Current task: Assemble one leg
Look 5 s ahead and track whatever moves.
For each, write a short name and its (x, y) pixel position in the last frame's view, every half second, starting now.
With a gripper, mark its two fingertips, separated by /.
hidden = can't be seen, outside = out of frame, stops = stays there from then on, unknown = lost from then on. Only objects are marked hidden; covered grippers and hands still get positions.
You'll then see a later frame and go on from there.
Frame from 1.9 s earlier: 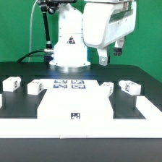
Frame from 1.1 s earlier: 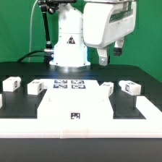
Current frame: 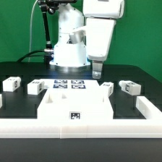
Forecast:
white square tabletop: (76, 105) (76, 105) (76, 105) (76, 105) (76, 105) (75, 104) (76, 105) (84, 106) (101, 109) (110, 111) (113, 111)
gripper: (96, 77)/(98, 71) (85, 86)/(85, 79) (84, 87)/(84, 79) (81, 96)/(81, 87) (83, 100)/(83, 93) (83, 97)/(83, 96) (83, 97)/(83, 96) (88, 98)/(88, 97) (104, 100)/(104, 99) (113, 102)/(113, 101) (114, 105)/(110, 98)

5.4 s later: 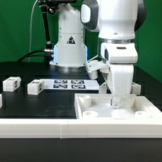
gripper: (115, 106)/(110, 97) (117, 94)/(114, 87) (120, 86)/(118, 81) (118, 85)/(128, 81) (128, 84)/(147, 81) (132, 85)/(152, 82) (131, 85)/(150, 82) (130, 83)/(149, 81) (127, 87)/(145, 85) (124, 90)/(142, 88) (130, 90)/(138, 89)

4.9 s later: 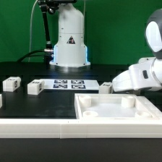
white table leg with tags: (130, 87) (131, 85) (132, 81) (133, 75) (129, 70) (120, 66) (123, 66) (135, 68) (139, 72) (145, 79) (149, 88)
gripper: (127, 91)/(141, 89) (130, 90)/(138, 90) (132, 79)/(140, 78) (135, 67)/(143, 66) (132, 70)/(141, 69) (115, 61)/(125, 61) (117, 64)/(127, 63) (131, 61)/(142, 60) (136, 64)/(147, 64) (141, 67)/(154, 66) (144, 83)/(157, 82)

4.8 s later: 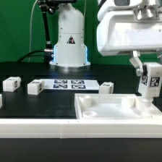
white table leg with tags: (150, 84) (148, 94) (148, 97) (148, 99) (149, 99) (149, 99) (149, 99) (148, 99) (147, 99) (146, 99) (146, 100)
gripper: (146, 73)/(159, 72) (143, 86)/(155, 85) (142, 91)/(154, 90) (134, 92)/(161, 90) (134, 92)/(161, 89) (136, 84)/outside (133, 85)/(161, 82) (138, 86)/(161, 83) (144, 85)/(157, 84) (143, 86)/(157, 85) (140, 86)/(155, 86)

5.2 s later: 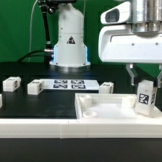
gripper: (140, 85)/(154, 87) (139, 85)/(151, 87) (134, 85)/outside (133, 91)/outside (134, 92)/outside (133, 94)/(158, 90) (139, 93)/(150, 92) (139, 94)/(151, 92) (137, 93)/(152, 93) (138, 93)/(151, 95) (141, 93)/(152, 95)

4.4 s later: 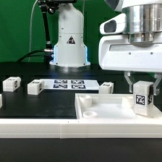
gripper: (138, 93)/(151, 94) (141, 93)/(152, 95) (136, 91)/(161, 96) (132, 91)/outside (131, 92)/outside (134, 93)/(157, 91) (139, 92)/(152, 92) (138, 93)/(153, 94) (141, 92)/(151, 95) (139, 91)/(154, 96) (132, 91)/(159, 96)

